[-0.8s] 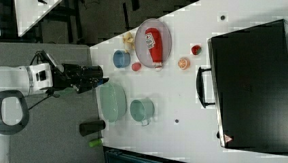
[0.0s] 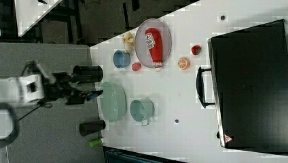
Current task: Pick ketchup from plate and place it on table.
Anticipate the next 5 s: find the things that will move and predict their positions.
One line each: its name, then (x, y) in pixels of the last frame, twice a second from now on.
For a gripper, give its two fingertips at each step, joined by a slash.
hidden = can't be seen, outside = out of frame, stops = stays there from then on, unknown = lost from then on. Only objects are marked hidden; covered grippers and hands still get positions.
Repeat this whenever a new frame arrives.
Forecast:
red ketchup bottle: (154, 47) (154, 47) (154, 47) (154, 47) (154, 47) (155, 46) (154, 47) (150, 51) (152, 62) (157, 75) (161, 87)
black robot gripper: (103, 92)/(98, 94) (139, 81)/(134, 80) (147, 70)/(141, 69) (155, 59)/(148, 58) (161, 51)/(154, 50) (164, 47)/(156, 47) (164, 49)/(156, 48) (160, 54)/(153, 52) (162, 66)/(155, 64) (166, 80)/(158, 78) (170, 93)/(162, 91)

